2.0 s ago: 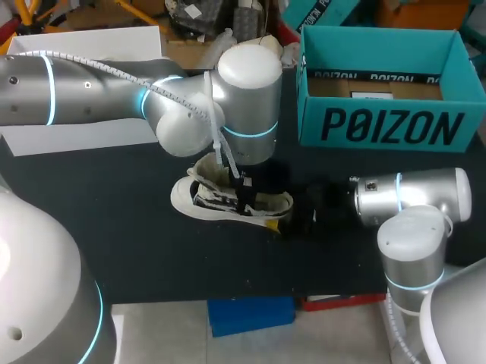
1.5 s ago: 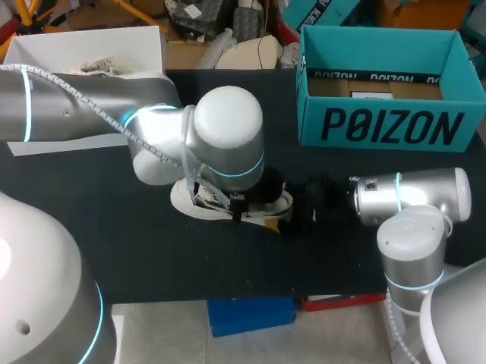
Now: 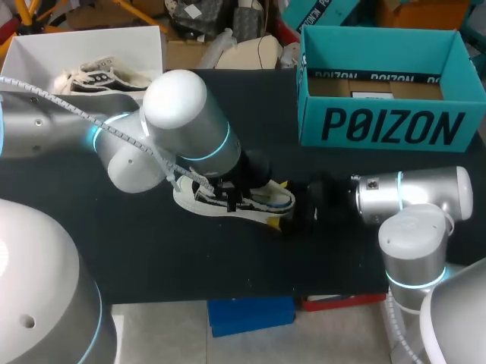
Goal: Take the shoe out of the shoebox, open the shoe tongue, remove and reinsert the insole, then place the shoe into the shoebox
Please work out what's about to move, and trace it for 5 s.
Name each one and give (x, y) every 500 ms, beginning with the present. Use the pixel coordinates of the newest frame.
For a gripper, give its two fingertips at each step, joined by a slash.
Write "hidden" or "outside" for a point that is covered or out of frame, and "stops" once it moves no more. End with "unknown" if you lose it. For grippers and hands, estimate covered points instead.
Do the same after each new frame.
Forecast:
blue and white insole: (241, 199) (243, 198) (245, 199) (247, 199) (248, 198) (249, 198) (257, 195) (275, 179) (285, 153) (272, 149) (269, 133)
robot's left gripper: (250, 198)/(250, 199) (255, 193)/(255, 193) (258, 198)/(257, 201) (259, 195)/(256, 209) (270, 195)/(268, 209) (282, 199)/(279, 209) (288, 200)/(288, 204) (313, 180)/(312, 184) (324, 132)/(323, 135) (308, 126)/(307, 129) (300, 100)/(300, 102)

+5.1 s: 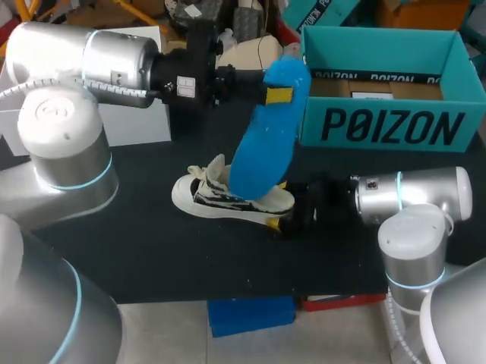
blue and white insole: (268, 130) (260, 135) (259, 133) (269, 103) (277, 92) (276, 94) stops
robot's left gripper: (295, 93)/(294, 95) (275, 83)/(275, 84) (273, 83)/(273, 84) (285, 47)/(285, 48) (302, 31)/(301, 33) (297, 32)/(297, 34) stops
robot's right gripper: (265, 222)/(271, 196) (265, 222)/(271, 196) (265, 222)/(271, 196) (265, 222)/(271, 196) (265, 222)/(271, 196) (265, 222)/(271, 196) (269, 223)/(275, 194) (279, 218)/(284, 188) (278, 209)/(282, 179) (273, 208)/(276, 177) (269, 213)/(272, 182)

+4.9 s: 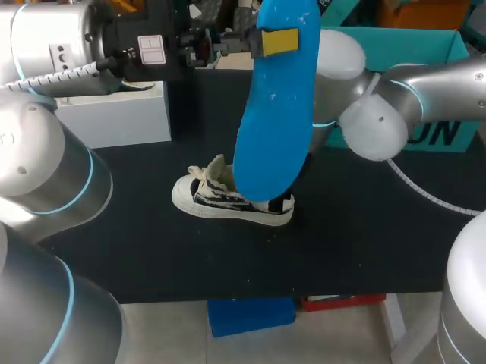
robot's right gripper: (270, 212)/(273, 181) (267, 216)/(272, 186) (266, 218)/(270, 188) (266, 214)/(272, 183) (271, 214)/(279, 184) (276, 217)/(285, 187) (276, 222)/(284, 192) (276, 226)/(284, 196) (283, 223)/(289, 192) (284, 209)/(288, 177) (268, 200)/(271, 169)

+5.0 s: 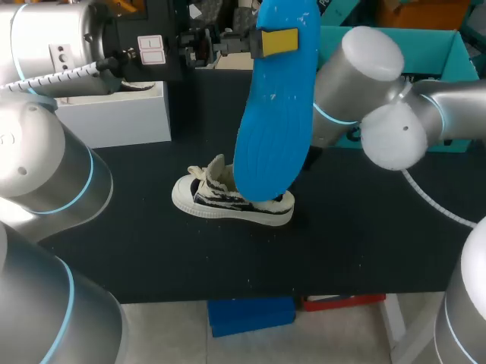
black and white canvas sneaker: (233, 198) (233, 198) (233, 198) (233, 198) (233, 199) (232, 201) (235, 198) (246, 183) (255, 170) (249, 168) (249, 179)
robot's right gripper: (268, 200)/(271, 169) (254, 192)/(257, 169) (247, 188)/(249, 173) (244, 192)/(246, 179) (242, 193)/(243, 189) (243, 191)/(243, 191) (241, 191)/(241, 191) (258, 170)/(258, 170) (268, 165)/(269, 165) (268, 164)/(268, 164) (268, 177)/(268, 177)

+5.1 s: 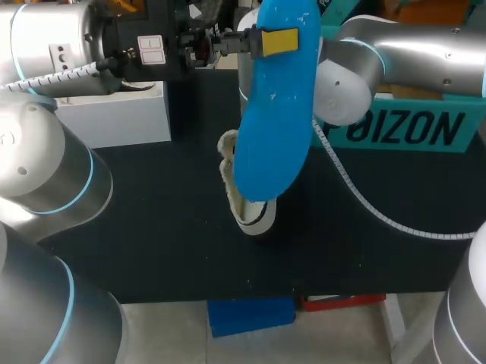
blue and white insole: (276, 96) (276, 96) (276, 96) (276, 96) (276, 96) (276, 96) (276, 96) (279, 99) (285, 116) (287, 142) (284, 157)
robot's left gripper: (296, 34)/(296, 35) (296, 34)/(296, 35) (296, 34)/(296, 35) (296, 34)/(296, 35) (296, 34)/(296, 35) (296, 34)/(296, 36) (296, 34)/(296, 35) (296, 34)/(296, 35) (307, 78)/(306, 81) (306, 112)/(306, 116) (309, 123)/(309, 129)
robot's right gripper: (267, 179)/(268, 179) (266, 189)/(267, 189) (257, 185)/(278, 187) (245, 162)/(280, 172) (256, 160)/(286, 173) (271, 144)/(294, 165) (285, 132)/(295, 159) (292, 130)/(294, 157) stops

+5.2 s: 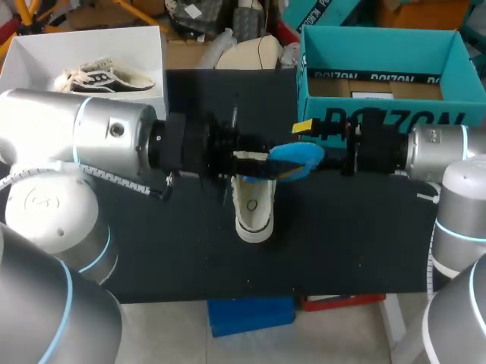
blue and white insole: (283, 163) (273, 191) (274, 197) (245, 204) (249, 207) (251, 211) (253, 200) (252, 187) (252, 180) (251, 176) (251, 175)
robot's left gripper: (306, 151)/(305, 157) (291, 196)/(290, 201) (295, 202)/(294, 208) (256, 234)/(255, 238) (253, 243)/(253, 246) (264, 253)/(264, 255) (261, 241)/(261, 243) (264, 220)/(264, 222) (261, 213)/(261, 215) stops
robot's right gripper: (292, 131)/(295, 157) (292, 131)/(295, 157) (292, 130)/(295, 157) (292, 131)/(295, 157) (292, 130)/(295, 157) (292, 130)/(294, 157) (292, 131)/(295, 157) (292, 131)/(295, 157) (292, 131)/(295, 157) (292, 131)/(294, 157) (279, 141)/(280, 166)

